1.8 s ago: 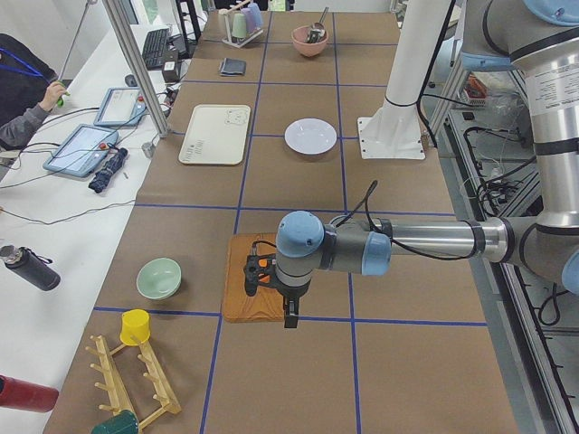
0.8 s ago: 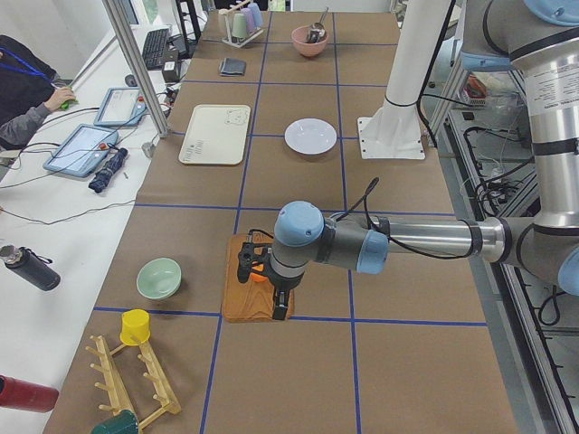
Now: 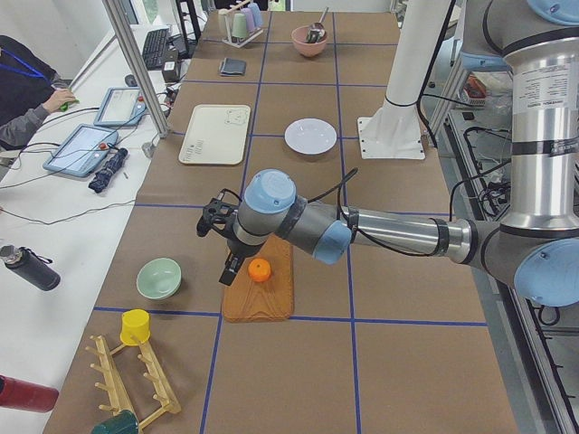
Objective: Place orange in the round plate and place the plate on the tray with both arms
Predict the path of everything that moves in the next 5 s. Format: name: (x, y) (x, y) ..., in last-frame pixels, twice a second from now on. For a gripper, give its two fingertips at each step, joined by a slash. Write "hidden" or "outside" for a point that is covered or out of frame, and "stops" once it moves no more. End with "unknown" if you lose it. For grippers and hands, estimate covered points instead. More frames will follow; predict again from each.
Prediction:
orange: (260, 270) (260, 270) (260, 270) (260, 270) (260, 270) (260, 270) (260, 270) (258, 242) (263, 208) (282, 173) (301, 139)
robot's left gripper: (226, 280)/(240, 250) (231, 271)/(243, 243) (251, 263)/(258, 237) (254, 275)/(261, 250) (253, 279)/(259, 255) (254, 284)/(261, 261) (254, 284)/(260, 267) (255, 262)/(261, 244) (254, 214)/(257, 197) (272, 167)/(271, 153) (301, 144)/(298, 133)
robot's right gripper: (278, 5)/outside (276, 15)/(272, 9) (276, 34)/(276, 29) (277, 41)/(278, 36) (278, 44)/(279, 38) (279, 45)/(280, 39) (279, 45)/(279, 39) (278, 45)/(279, 39) (278, 47)/(279, 43) (276, 53)/(280, 52) (277, 58)/(281, 57)

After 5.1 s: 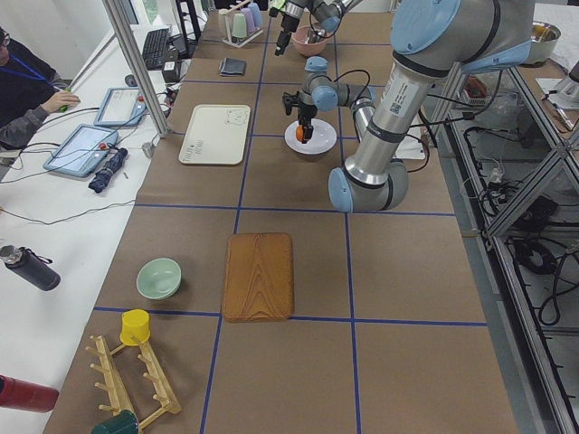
robot's left gripper: (303, 144)/(300, 134) (308, 141)/(305, 131) (308, 143)/(304, 130) (302, 135)/(299, 120) (267, 153)/(269, 138) (240, 187)/(246, 169) (232, 242)/(240, 219) (246, 290)/(254, 260) (252, 298)/(258, 266) (256, 305)/(261, 273) (257, 307)/(261, 274)
robot's right gripper: (277, 58)/(282, 57) (277, 59)/(281, 58) (277, 60)/(281, 59) (277, 58)/(283, 59) (283, 66)/(288, 69) (296, 82)/(303, 87) (312, 93)/(318, 98) (320, 107)/(328, 112) (322, 118)/(329, 121) (322, 124)/(327, 126) (320, 127)/(325, 129)

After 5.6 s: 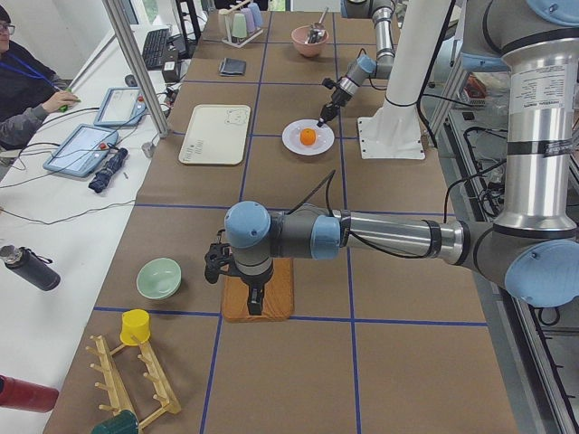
orange: (308, 137) (300, 138) (287, 134) (271, 127) (254, 123) (235, 126) (215, 128) (201, 130) stops
round white plate: (308, 137) (302, 136) (292, 131) (278, 122) (262, 118) (242, 122) (222, 126) (207, 130) stops
robot's left gripper: (259, 309)/(263, 276) (262, 310)/(265, 277) (265, 310)/(268, 276) (279, 315)/(280, 281) (293, 315)/(293, 281) (293, 314)/(293, 280) stops
robot's right gripper: (318, 129)/(319, 129) (312, 123)/(313, 124) (305, 118)/(305, 118) (294, 110)/(295, 111) (270, 103)/(271, 104) (235, 111)/(236, 112) (222, 114)/(223, 114) (226, 118)/(228, 120) (234, 118)/(245, 121) (245, 119)/(253, 111) (250, 92)/(253, 81)

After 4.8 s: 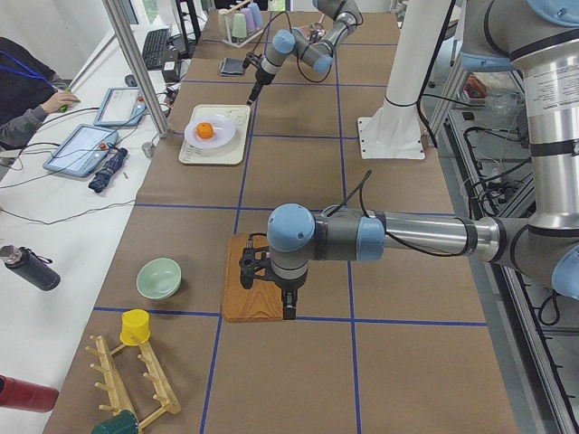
robot's right gripper: (249, 107)/(255, 96) (251, 64)/(250, 52) (262, 27)/(257, 16) (282, 9)/(278, 0) (291, 7)/outside stops

